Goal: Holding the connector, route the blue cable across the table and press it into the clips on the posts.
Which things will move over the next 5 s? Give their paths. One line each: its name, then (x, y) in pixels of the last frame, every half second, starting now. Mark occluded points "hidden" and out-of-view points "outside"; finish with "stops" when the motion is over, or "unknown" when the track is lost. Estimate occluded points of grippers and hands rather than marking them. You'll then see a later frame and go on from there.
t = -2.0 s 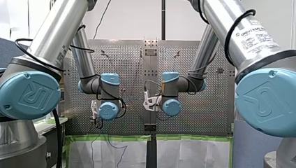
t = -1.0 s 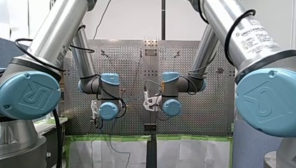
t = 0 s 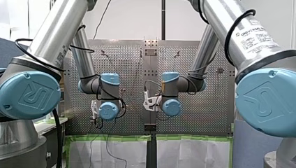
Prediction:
blue cable with connector: (108, 147) (111, 146) (109, 147) (109, 147) (110, 147) (108, 147) (110, 147) (109, 147) (108, 148) (104, 148) (98, 149)
robot's left gripper: (121, 101) (121, 101) (121, 101) (121, 101) (121, 101) (121, 101) (121, 101) (121, 102) (120, 101) (115, 105) (118, 103)
robot's right gripper: (158, 100) (158, 100) (158, 100) (158, 100) (158, 100) (158, 100) (158, 100) (158, 100) (158, 101) (158, 110) (157, 111)

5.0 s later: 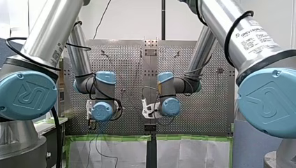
blue cable with connector: (98, 149) (106, 143) (111, 142) (110, 138) (105, 134) (102, 131) (102, 130) (99, 130) stops
robot's left gripper: (118, 103) (116, 92) (109, 81) (102, 71) (100, 57) (100, 54) (96, 52) (96, 53) (94, 52) (92, 51) (95, 56)
robot's right gripper: (157, 111) (150, 90) (143, 71) (138, 73) (134, 66) (133, 57) (131, 53) (129, 56) (126, 58) (126, 56) (127, 55)

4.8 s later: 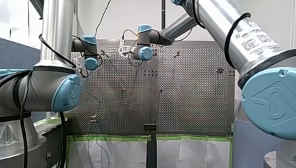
blue cable with connector: (97, 130) (97, 131) (97, 131) (99, 130) (98, 129) (99, 128) stops
robot's left gripper: (95, 54) (95, 56) (93, 58) (94, 59) (93, 58) (95, 58) (102, 53) (108, 49) (110, 48) (112, 52) (111, 55)
robot's right gripper: (127, 55) (127, 56) (128, 57) (130, 58) (130, 59) (130, 59) (132, 59) stops

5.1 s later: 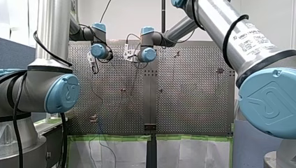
blue cable with connector: (99, 127) (98, 129) (102, 128) (102, 125) (103, 123) (103, 124) (103, 124) (104, 124) (104, 122) (104, 121) (103, 120)
robot's left gripper: (111, 55) (110, 59) (110, 66) (111, 75) (112, 91) (113, 88) (114, 92) (114, 91) (114, 91) (113, 87) (112, 87)
robot's right gripper: (133, 59) (133, 60) (134, 68) (135, 78) (137, 84) (136, 88) (138, 88) (140, 92) (145, 92) (147, 91) (147, 89)

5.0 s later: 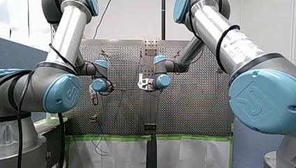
blue cable with connector: (103, 120) (102, 119) (101, 118) (102, 117) (102, 114) (103, 110) (103, 108) stops
robot's left gripper: (112, 87) (110, 93) (111, 91) (113, 88) (118, 84) (129, 83) (132, 87) (131, 87) (131, 89) (132, 90) (130, 93)

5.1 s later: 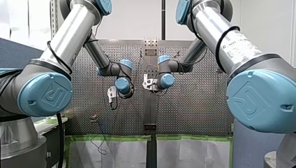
blue cable with connector: (103, 107) (103, 107) (102, 101) (99, 96) (95, 92) (94, 89) stops
robot's left gripper: (130, 93) (130, 92) (129, 85) (128, 79) (133, 67) (135, 59) (132, 58) (134, 56) (132, 56) (133, 59) (135, 58)
robot's right gripper: (152, 90) (152, 90) (152, 84) (156, 76) (157, 68) (157, 52) (159, 40) (158, 49) (159, 51) (160, 50) (163, 52)

